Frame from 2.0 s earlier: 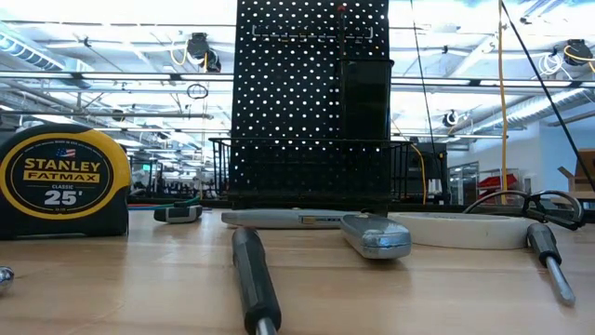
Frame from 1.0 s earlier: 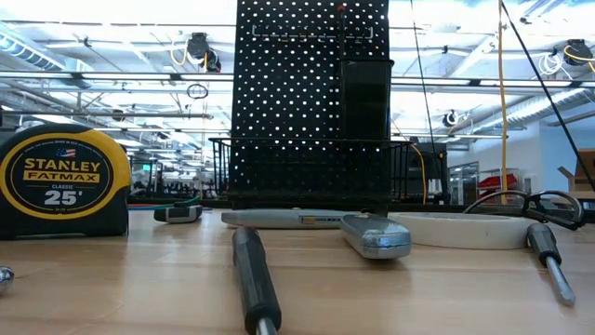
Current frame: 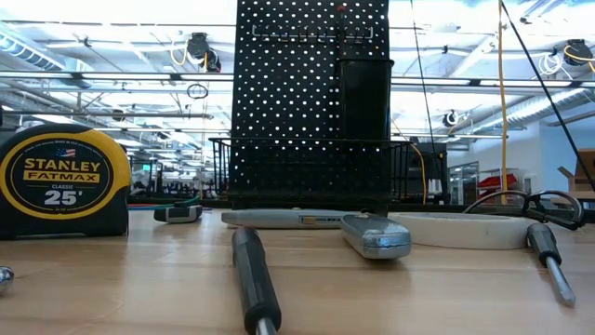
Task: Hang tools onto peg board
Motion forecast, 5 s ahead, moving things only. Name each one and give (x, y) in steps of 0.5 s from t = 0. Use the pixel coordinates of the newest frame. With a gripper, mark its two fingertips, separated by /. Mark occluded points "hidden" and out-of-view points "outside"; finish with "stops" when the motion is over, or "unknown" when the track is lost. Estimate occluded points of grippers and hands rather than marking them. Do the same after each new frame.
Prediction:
black screwdriver with red cap: hidden (319, 6) (326, 17) (321, 21) (322, 24) (322, 25) (322, 29) (323, 41) (323, 47) stops
robot's right gripper: outside outside outside/(422, 0) outside outside outside outside outside outside outside outside

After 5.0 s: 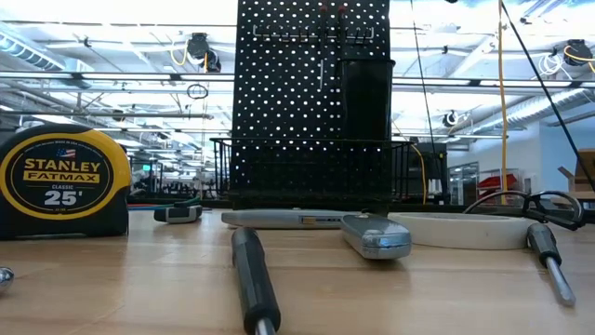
black screwdriver with red cap: (550, 261) (550, 261) (550, 261) (550, 261) (571, 247) (554, 210) (530, 138) (461, 27) hidden hidden hidden
roll of white masking tape: (462, 231) (462, 231) (462, 231) (462, 231) (456, 231) (438, 230) stops
robot's right gripper: outside (467, 44)/(497, 77) (496, 142)/(563, 176) (497, 227)/(568, 255) (571, 260)/outside outside (548, 134)/(552, 136) (455, 3)/(457, 7) outside outside outside

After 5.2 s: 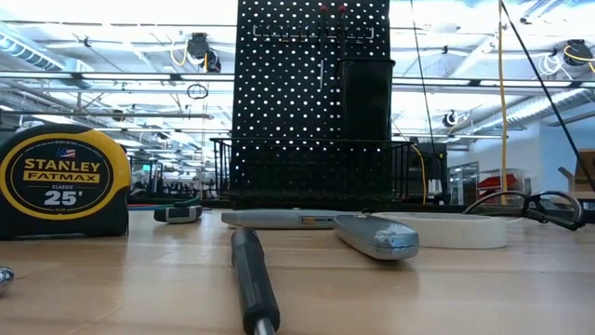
black screwdriver with red cap: hidden hidden hidden hidden hidden (301, 5) (300, 17) (302, 20) (303, 23) (304, 28) (306, 38)

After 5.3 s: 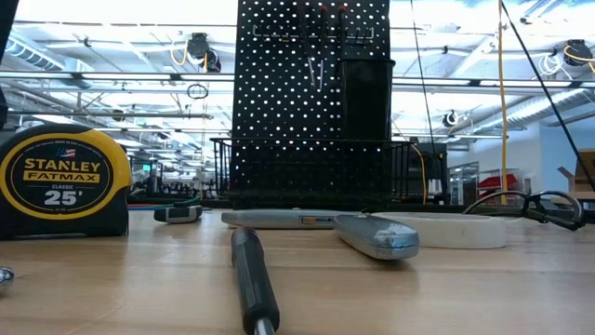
robot's left gripper: outside outside outside outside outside outside outside outside (262, 112)/(210, 103) (281, 179)/(220, 179) (261, 243)/(218, 252)
robot's right gripper: outside outside outside outside outside/(332, 25) (248, 34)/(272, 77) outside/(247, 32) outside outside outside outside

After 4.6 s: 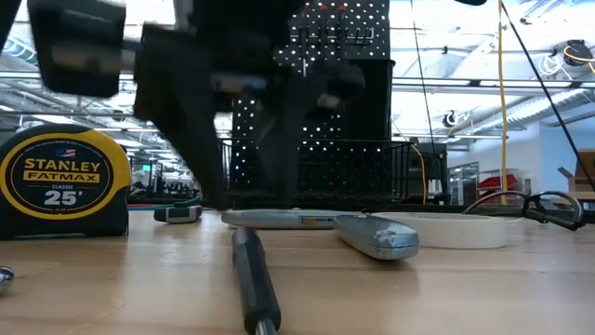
black screwdriver with steel shaft: (257, 287) (258, 288) (327, 270) hidden hidden hidden hidden hidden hidden hidden hidden
robot's left gripper: (276, 205)/(214, 208) (255, 244)/(224, 251) (259, 214)/(245, 217) (277, 8)/(271, 10) outside outside outside outside outside outside outside

